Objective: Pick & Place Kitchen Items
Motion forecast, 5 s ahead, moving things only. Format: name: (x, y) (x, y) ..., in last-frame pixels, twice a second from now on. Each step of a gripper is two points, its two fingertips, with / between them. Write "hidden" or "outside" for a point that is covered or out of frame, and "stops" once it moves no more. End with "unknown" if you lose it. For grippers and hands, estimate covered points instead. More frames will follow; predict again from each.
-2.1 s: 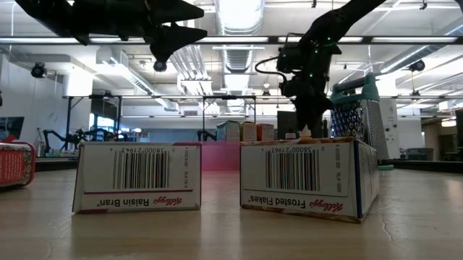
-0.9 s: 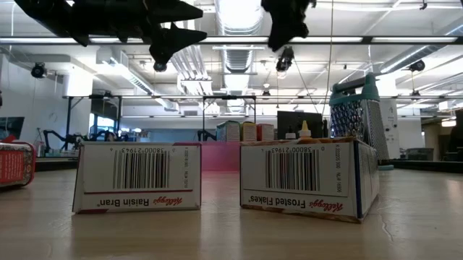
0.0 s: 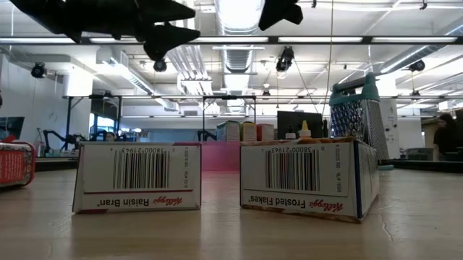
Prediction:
robot's left gripper: (199, 35)/(195, 15) (189, 55)/(187, 39) stops
robot's right gripper: (261, 28)/(262, 29) (276, 55)/(280, 59) (289, 93)/(298, 97) (283, 108)/(293, 113) (282, 108)/(290, 112) (283, 108)/(288, 111) (281, 108)/(284, 110) (279, 108)/(281, 109) (277, 107)/(281, 109) (272, 105)/(279, 109) (244, 91)/(253, 99)

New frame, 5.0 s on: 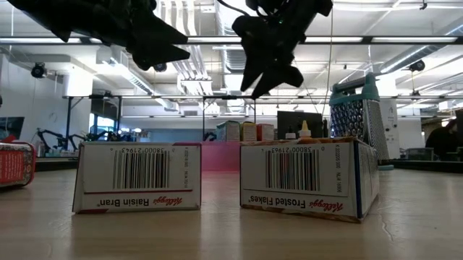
spice bottle with purple label and black cap: hidden hidden hidden hidden hidden hidden hidden (285, 122) (277, 55) (278, 18) (284, 15)
robot's left gripper: (189, 56)/(187, 41) (189, 56)/(187, 41) (189, 56)/(187, 41) (188, 57)/(187, 42) (188, 57)/(186, 42) (188, 57)/(186, 42) (188, 57)/(186, 42) (189, 56)/(187, 39) (191, 58)/(186, 37) (218, 38)/(203, 12) (243, 32)/(227, 7)
robot's right gripper: (244, 91)/(253, 99) (236, 85)/(247, 95) (256, 96)/(268, 106) (291, 121)/(304, 125) (293, 146)/(310, 147) (302, 189)/(315, 184) (299, 177)/(309, 174) (296, 144)/(304, 143) (281, 82)/(287, 90) (281, 17)/(280, 40) (292, 26)/(288, 46)

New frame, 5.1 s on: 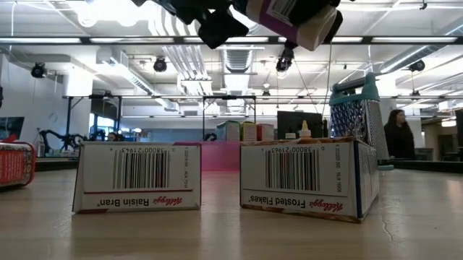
spice bottle with purple label and black cap: (284, 15) (275, 25) (269, 29) (266, 30) (264, 30) (258, 32) (230, 47) (177, 68) (169, 80) (170, 98) (172, 110)
robot's left gripper: (244, 33)/(228, 7) (248, 30)/outside (256, 29)/(241, 4) (257, 32)/(242, 8) (255, 32)/(244, 12) (254, 32)/(245, 15) (228, 46)/(219, 30) (173, 66)/(170, 58) (164, 79)/(168, 75) (165, 92)/(170, 89) (168, 98)/(175, 96)
robot's right gripper: (293, 25)/(290, 46) (283, 36)/(283, 53) (273, 43)/(275, 59) (265, 41)/(268, 56) (265, 40)/(267, 56) (265, 39)/(267, 56) (279, 40)/(281, 63) (343, 73)/(345, 84) (358, 77)/(358, 81) (376, 86)/(379, 92) (376, 94)/(379, 99)

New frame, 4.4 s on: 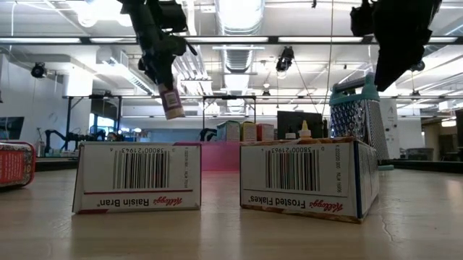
spice bottle with purple label and black cap: (169, 96) (172, 109) (175, 121) (176, 132) (177, 143) (178, 148) stops
robot's left gripper: (164, 92)/(169, 89) (168, 96)/(175, 93) (169, 117)/(175, 116) (171, 127)/(178, 126) (172, 137)/(178, 137) (172, 143)/(178, 143) (168, 141)/(176, 140) (167, 105)/(177, 103) (160, 66)/(169, 59) (137, 49)/(143, 39) (117, 44)/(126, 36)
robot's right gripper: (378, 86)/(380, 91) (376, 94)/(379, 99) (365, 92)/(368, 94) (356, 88)/(358, 89) (357, 89)/(358, 90) (356, 91)/(359, 92) (355, 91)/(358, 91) (354, 91)/(359, 91) (354, 90)/(357, 91) (350, 88)/(352, 88) (346, 85)/(348, 86)

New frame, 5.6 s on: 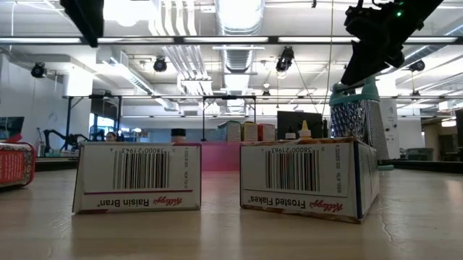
orange snack packet: hidden hidden hidden hidden hidden hidden hidden hidden hidden (43, 75) (98, 79)
robot's left gripper: (94, 46)/(100, 37) (11, 12)/outside outside outside outside outside outside outside outside (49, 55)/(49, 55) (101, 68)/(102, 68)

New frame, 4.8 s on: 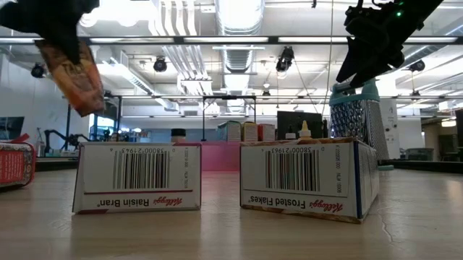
orange snack packet: (74, 76) (135, 84) (154, 103) (156, 122) (159, 138) (162, 144) stops
robot's left gripper: (77, 62)/(77, 62) (134, 74)/(134, 74) (152, 95)/(152, 95) (158, 114)/(158, 114) (157, 131)/(157, 131) (161, 141)/(162, 141) (157, 133)/(165, 134) (153, 107)/(162, 106) (140, 84)/(149, 81) (127, 69)/(136, 66) (129, 60)/(135, 55)

